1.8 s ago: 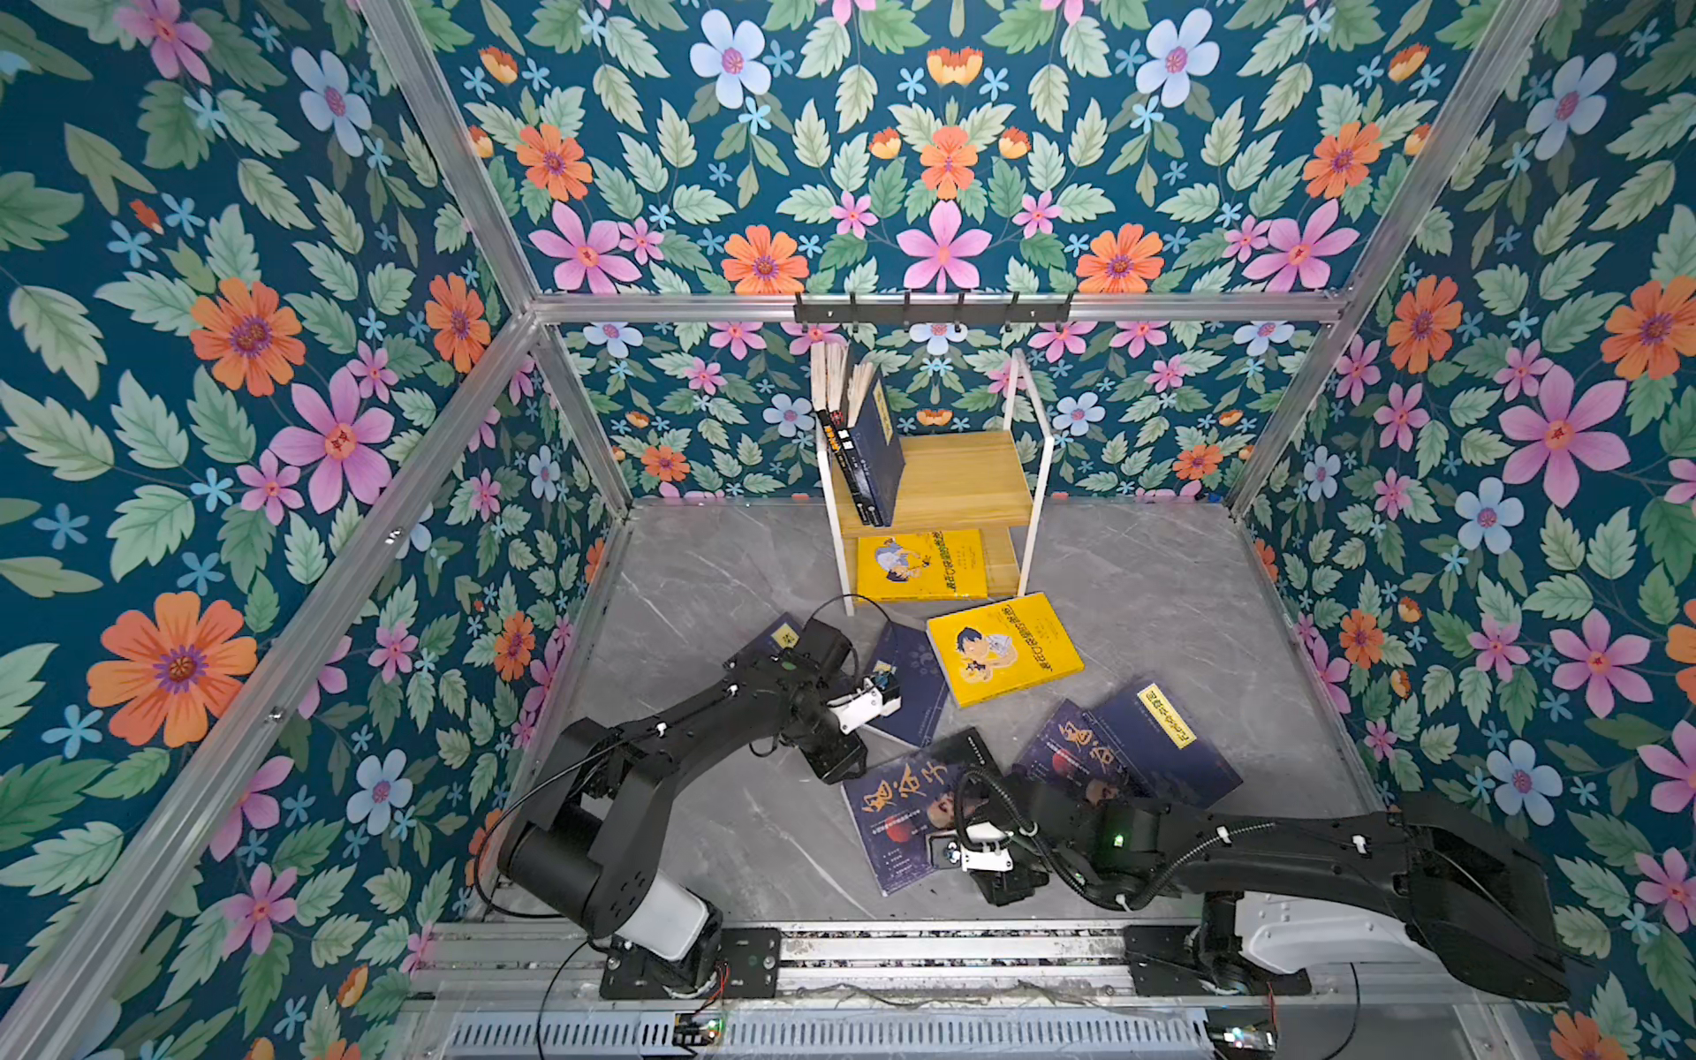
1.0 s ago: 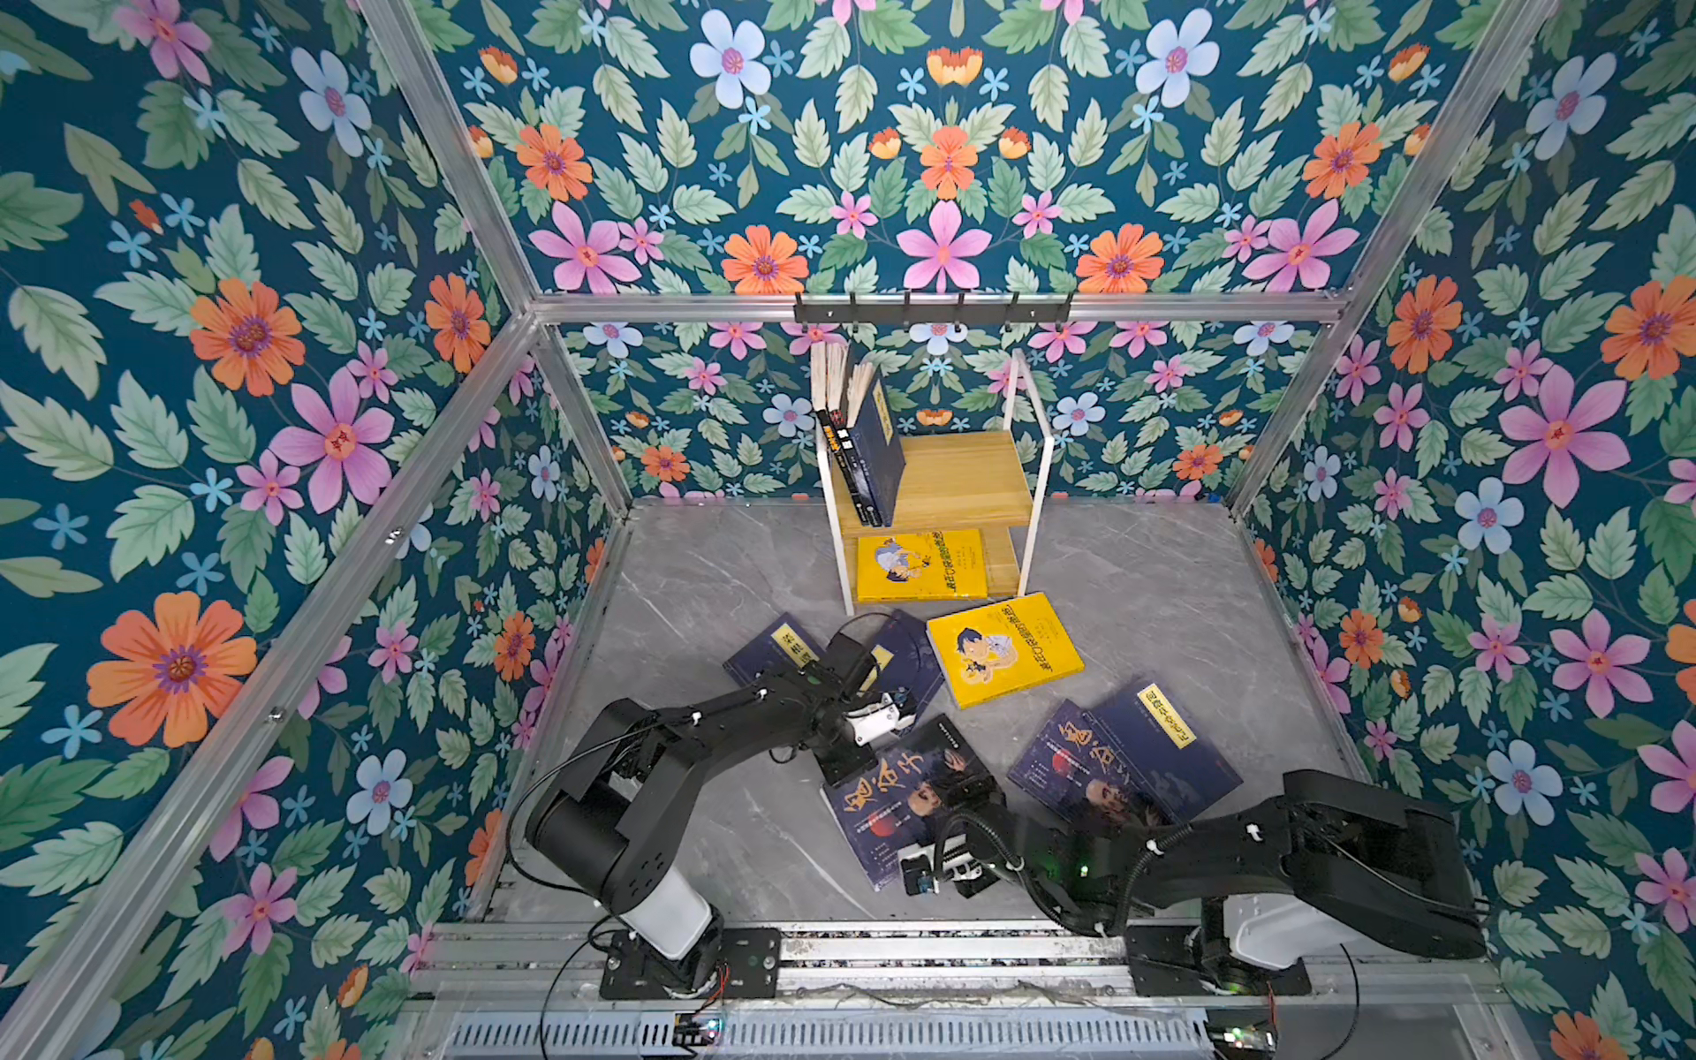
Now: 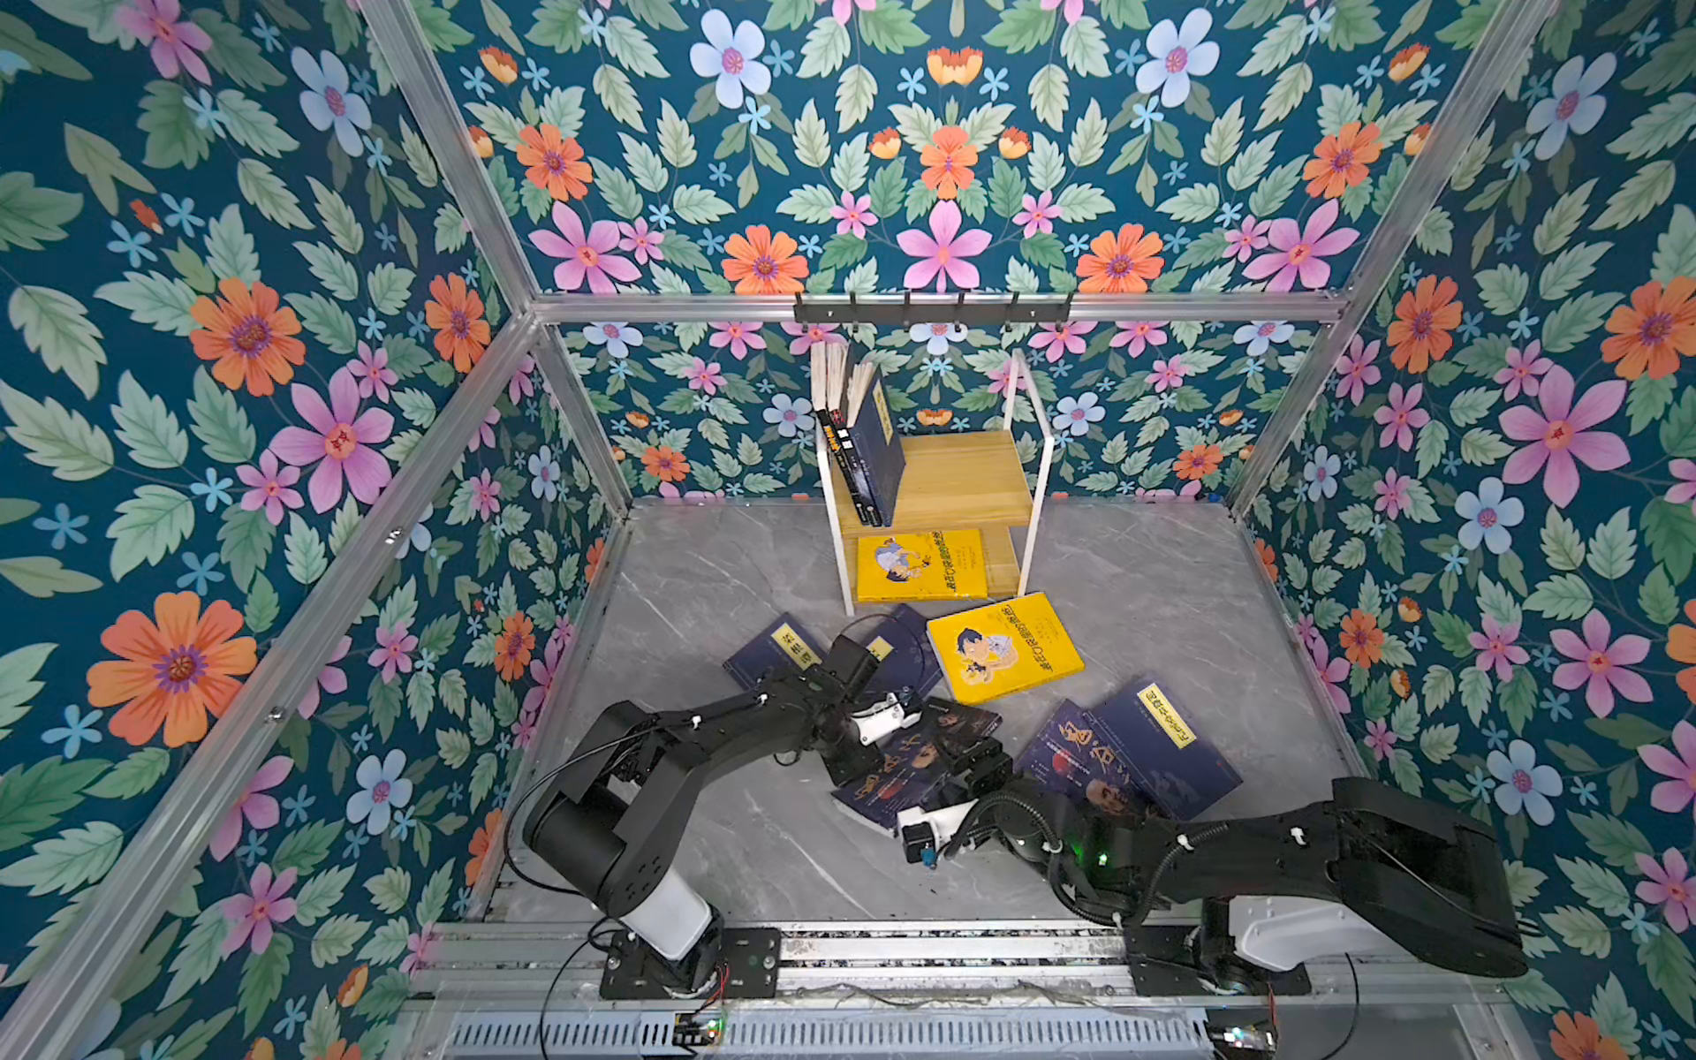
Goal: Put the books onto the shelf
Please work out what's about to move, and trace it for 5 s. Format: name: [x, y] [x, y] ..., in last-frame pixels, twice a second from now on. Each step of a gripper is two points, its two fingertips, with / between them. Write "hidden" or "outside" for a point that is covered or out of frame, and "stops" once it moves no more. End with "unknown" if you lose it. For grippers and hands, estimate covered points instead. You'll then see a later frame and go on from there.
purple illustrated book: [920, 763] [925, 763] [921, 721] [917, 678] [912, 633] [908, 611] [894, 617] [887, 628] [887, 633] [890, 631] [925, 647]
left gripper: [851, 784]/[880, 763] [851, 787]/[882, 766] [849, 709]/[868, 700] [847, 632]/[854, 633] [851, 572]/[848, 580] [874, 605]/[871, 618] [876, 601]/[874, 611] [859, 613]/[857, 621] [854, 621]/[851, 629] [853, 619]/[851, 626] [824, 604]/[827, 617]
right gripper: [965, 758]/[941, 779] [957, 763]/[941, 779] [948, 732]/[935, 746] [940, 701]/[929, 713] [938, 660]/[930, 670] [929, 640]/[920, 650] [909, 647]/[898, 657] [896, 662]/[883, 670] [897, 657]/[884, 665] [896, 650]/[883, 658] [930, 655]/[917, 662]

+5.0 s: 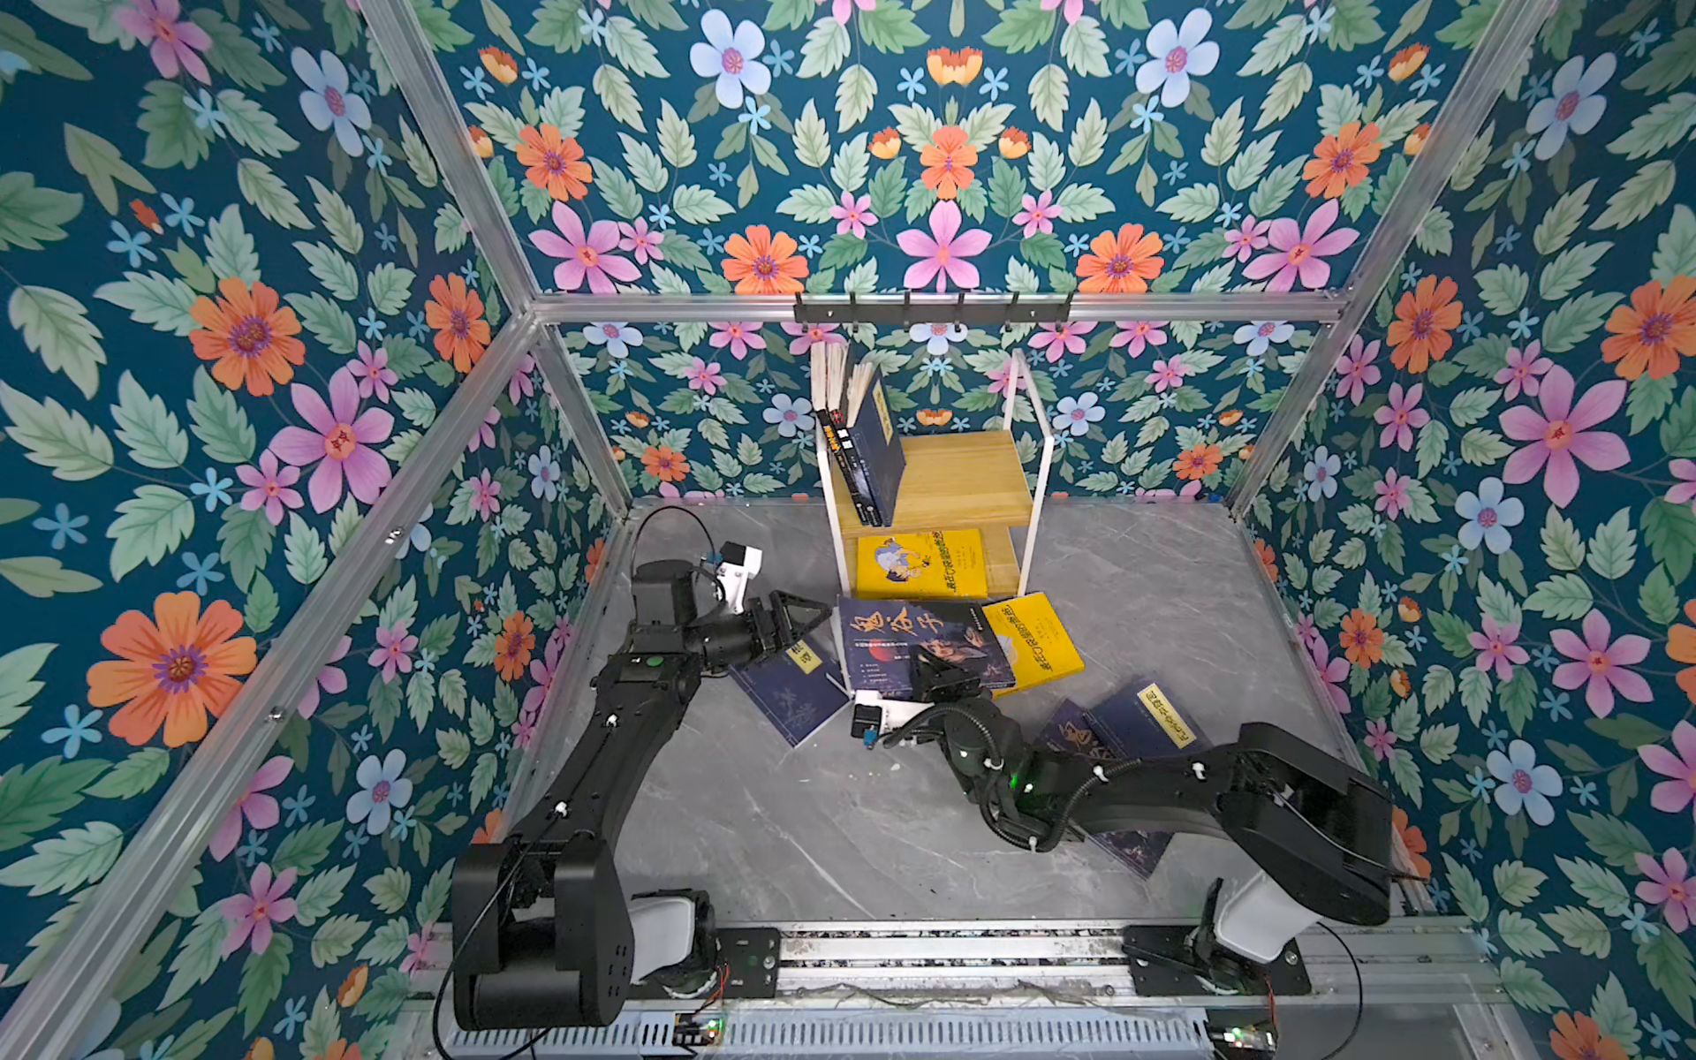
purple illustrated book: [925, 647] [954, 607] [949, 578] [933, 586] [933, 586] [925, 567] stops
left gripper: [824, 604]/[827, 617] [776, 602]/[782, 620] stops
right gripper: [930, 655]/[917, 662] [957, 615]/[943, 623] [949, 572]/[936, 580] [928, 575]/[914, 583] [933, 578]/[920, 586] [925, 556]/[912, 564] [923, 555]/[910, 563] [920, 553]/[908, 562] [917, 552]/[905, 564] [912, 550]/[902, 564] [903, 546]/[892, 562]

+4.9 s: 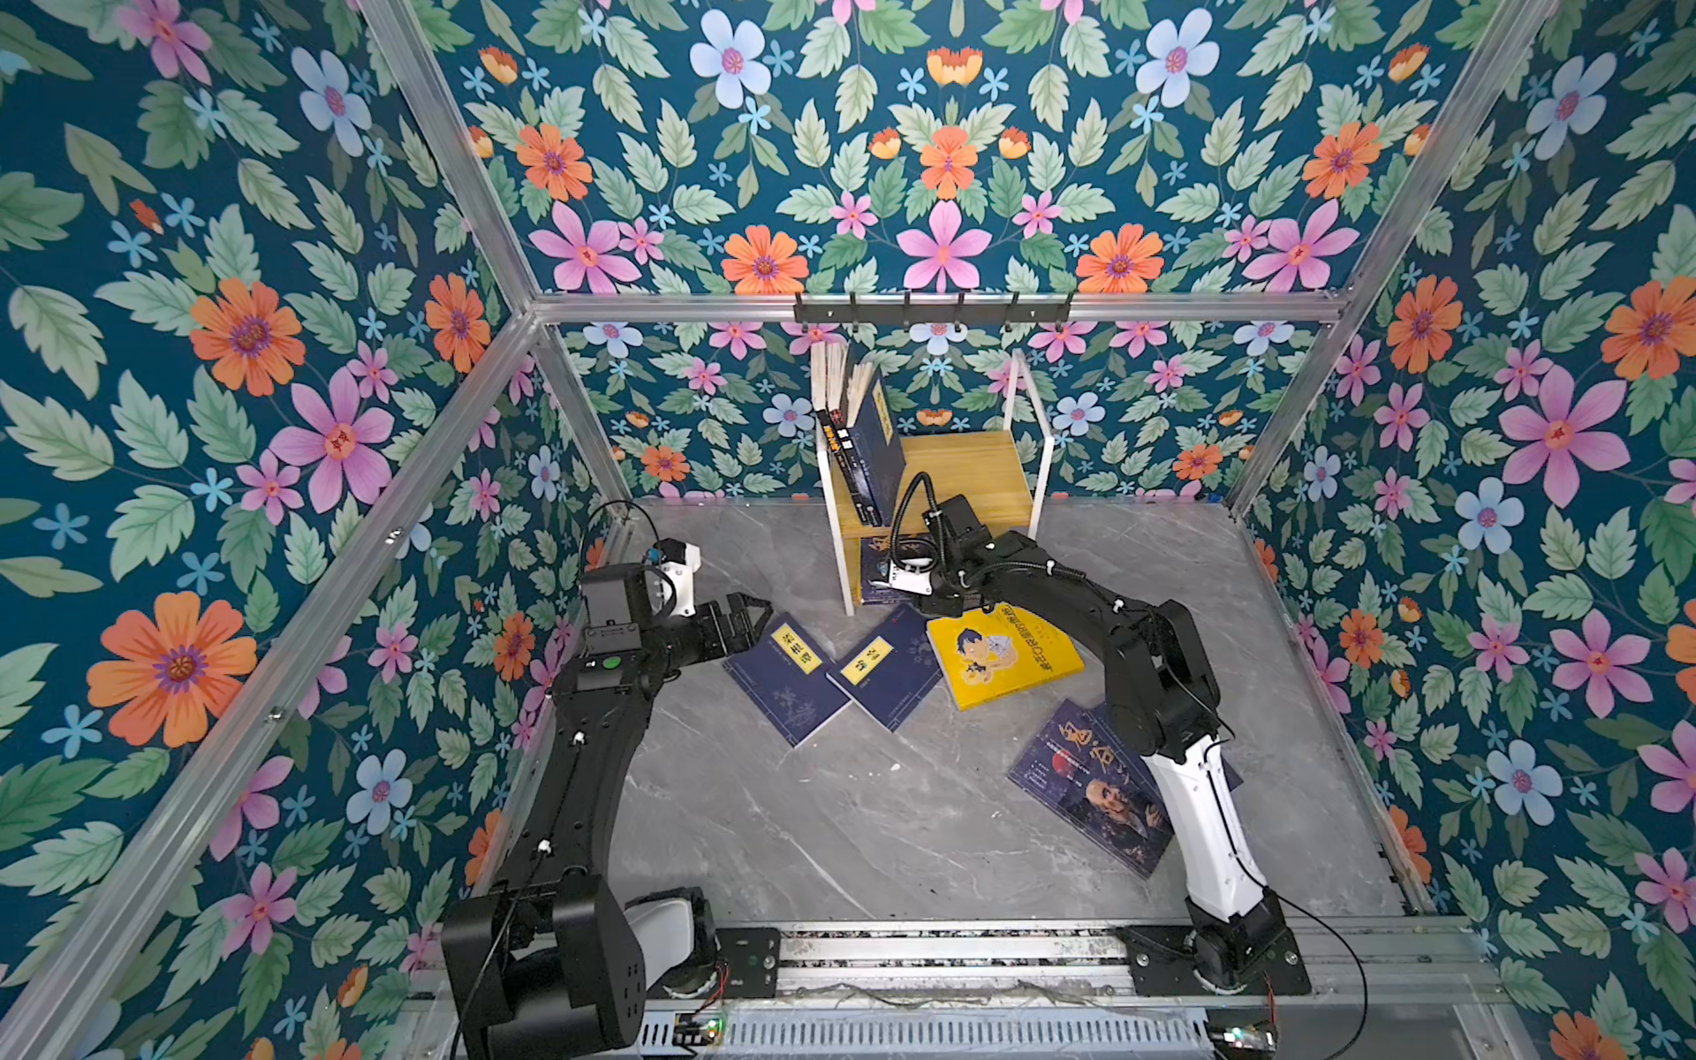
left gripper: [771, 599]/[771, 620] [771, 599]/[771, 620] [771, 599]/[771, 620] [771, 599]/[771, 620] [771, 599]/[771, 620] [771, 599]/[771, 620] [783, 605]/[781, 626] [797, 613]/[793, 634] [955, 632]/[939, 653] [1093, 653]/[1075, 672] [1125, 683]/[1106, 699]
right gripper: [904, 546]/[893, 562] [900, 548]/[890, 563] [903, 549]/[892, 565] [934, 549]/[924, 567] [928, 546]/[920, 567] [918, 548]/[910, 567] [961, 586]/[962, 611] [1017, 632]/[1028, 665] [1141, 682]/[1154, 710] [1181, 734]/[1195, 763] [1180, 743]/[1194, 772]

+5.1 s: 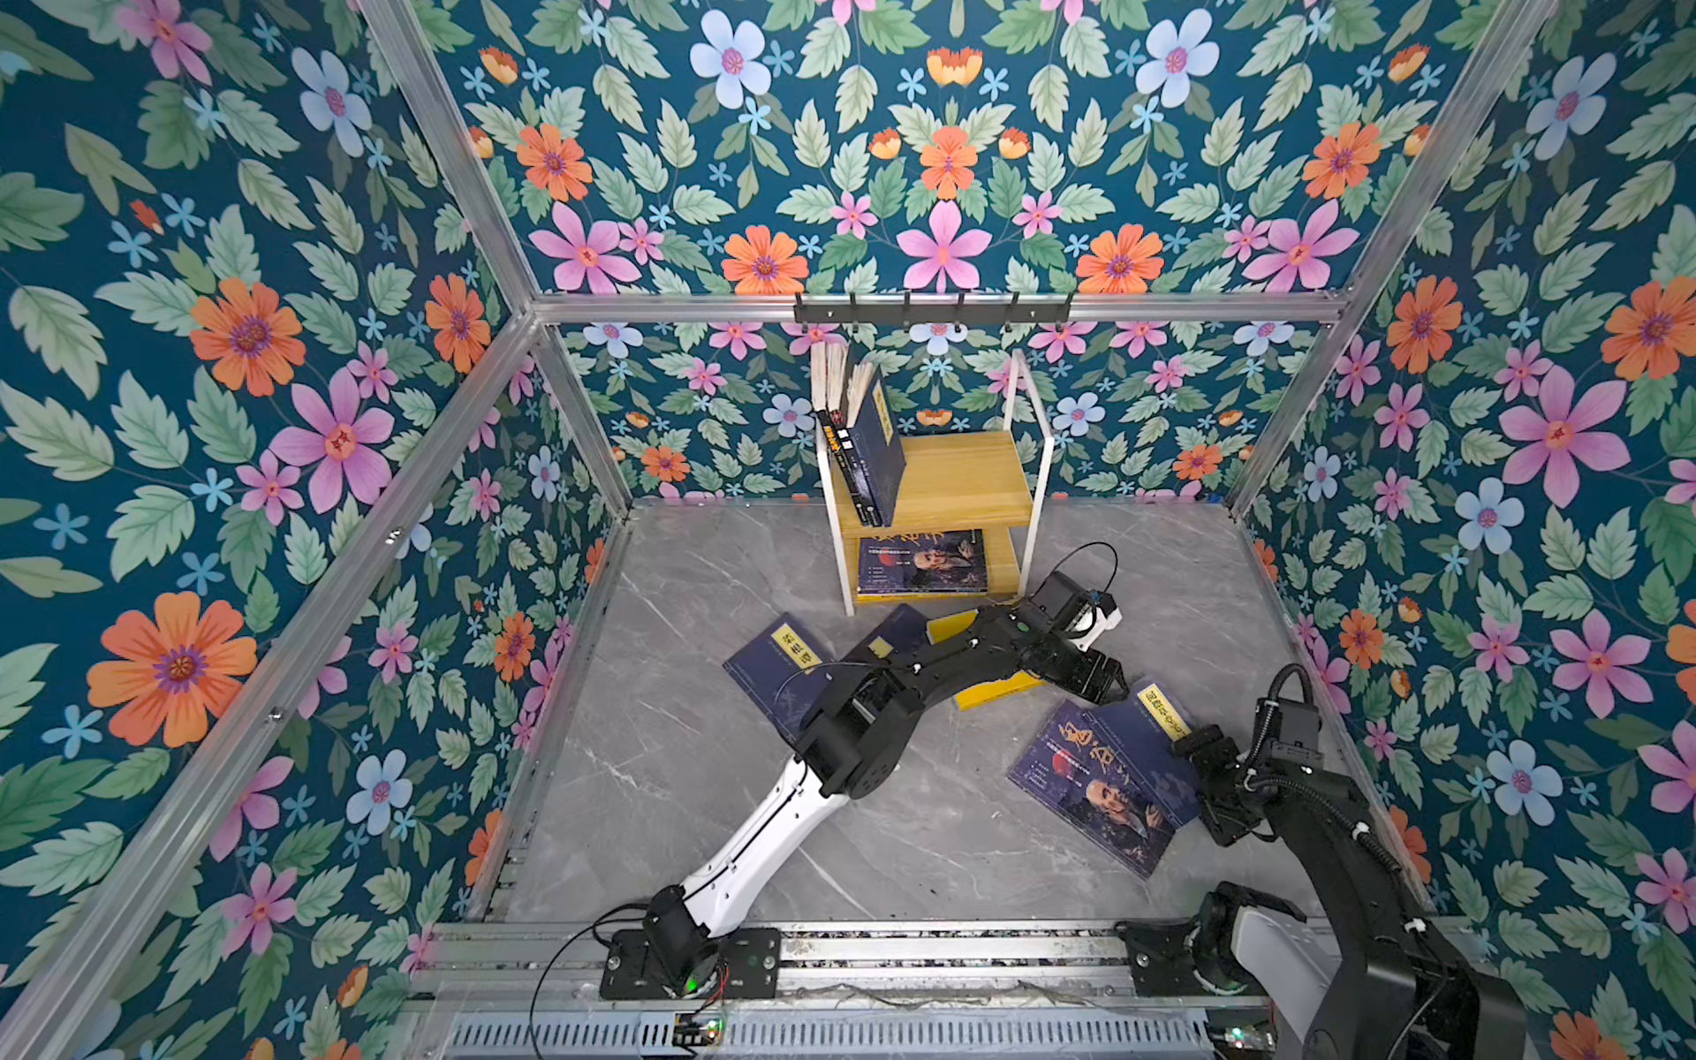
navy book with yellow label: [1158, 745] [1145, 723] [1132, 700] [1101, 673] [1021, 638] [1016, 635] [1019, 632] [1007, 636] [1023, 625] [1004, 607] [972, 551]
left gripper: [1126, 689]/[1108, 705] [1121, 694]/[1105, 708] [1109, 671]/[1096, 685] [1079, 645]/[1069, 660] [995, 618]/[987, 631] [991, 620]/[983, 633] [991, 620]/[983, 633] [991, 620]/[983, 633] [991, 617]/[970, 649] [893, 631]/[874, 665] [832, 617]/[811, 662]
right gripper: [1179, 742]/[1192, 771] [1169, 729]/[1184, 761] [1152, 708]/[1170, 738] [1136, 691]/[1152, 720] [1099, 687]/[1108, 717] [1007, 688]/[1023, 713] [992, 668]/[1008, 673] [996, 655]/[1010, 649] [1026, 655]/[1036, 649] [1015, 644]/[1026, 639] [994, 588]/[1004, 583]

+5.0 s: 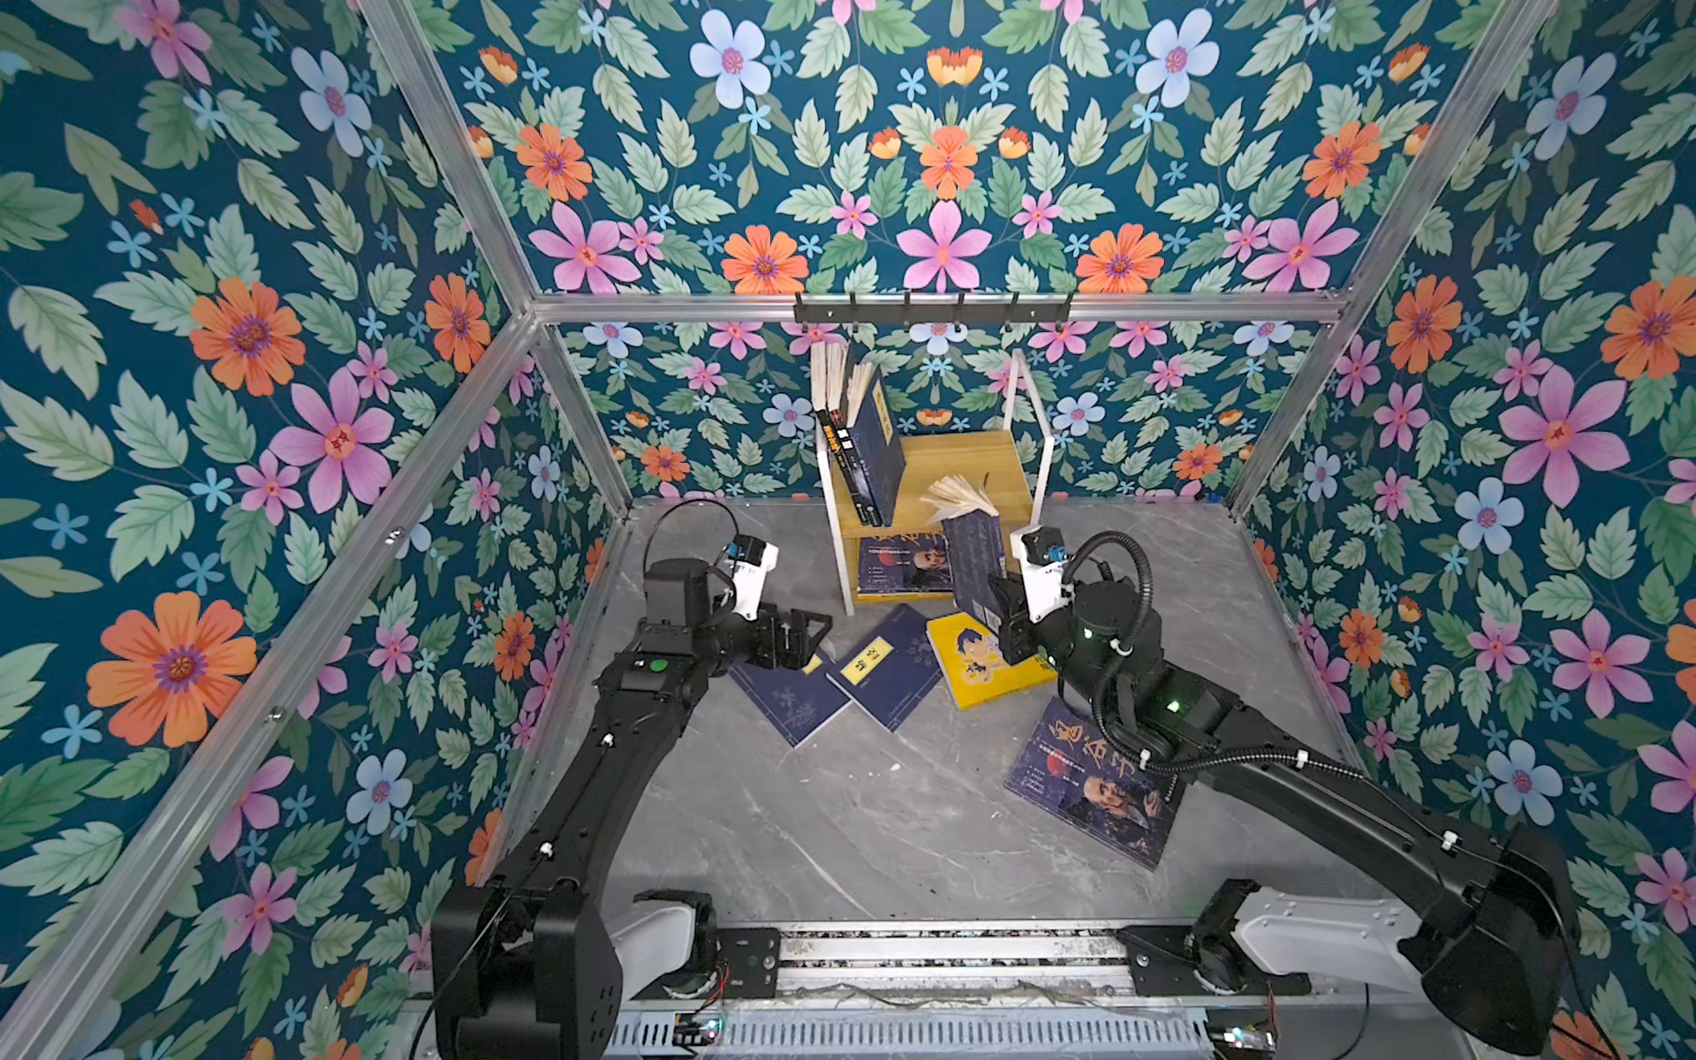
navy book with yellow label: [972, 551] [940, 512] [908, 474] [880, 443] stops
left gripper: [832, 617]/[811, 662] [820, 611]/[800, 657] [807, 604]/[788, 651] [798, 599]/[779, 647] stops
right gripper: [994, 588]/[1004, 583] [954, 547]/[965, 541] [914, 505]/[925, 500] [874, 477]/[885, 472] [867, 484]/[887, 476] [872, 498]/[896, 487] [884, 518]/[910, 505] [894, 523]/[915, 511] [898, 518]/[915, 509] [898, 508]/[913, 499] [910, 523]/[923, 515]

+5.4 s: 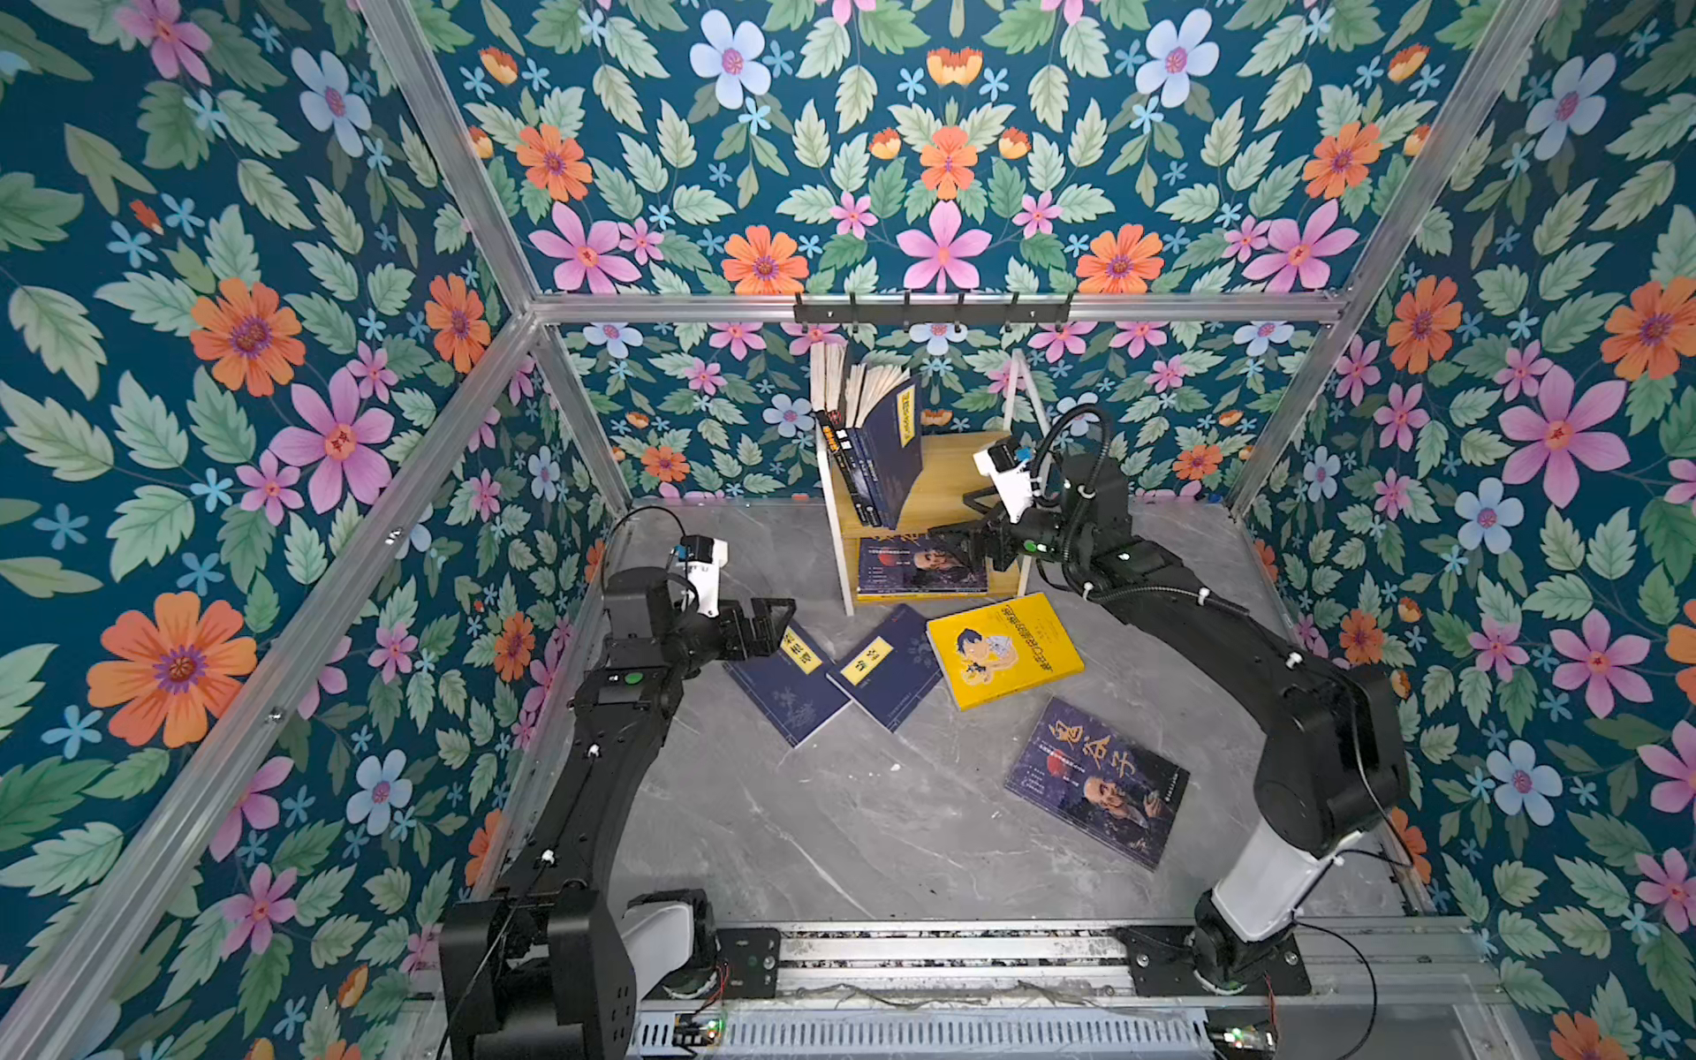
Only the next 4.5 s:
yellow book: [1004, 649] [1004, 649] [1004, 649] [1004, 649] [998, 655] [983, 671] [979, 677] [984, 671] [989, 663] [994, 655]
left gripper: [795, 602]/[776, 649] [830, 620]/[806, 665] [863, 629]/[838, 672] [897, 638]/[871, 679] [926, 643]/[900, 677] [936, 654]/[915, 675] [934, 662]/[921, 675] [936, 657]/[926, 667] [941, 647]/[932, 656] [947, 637]/[938, 646]
right gripper: [936, 538]/[949, 530] [1004, 580]/[1015, 604] [1016, 592]/[1023, 611] [1027, 603]/[1031, 618] [1026, 616]/[1032, 631] [1011, 632]/[1023, 648] [1009, 640]/[1022, 656] [1016, 646]/[1020, 671] [1027, 653]/[1014, 694] [1037, 660]/[1009, 717]

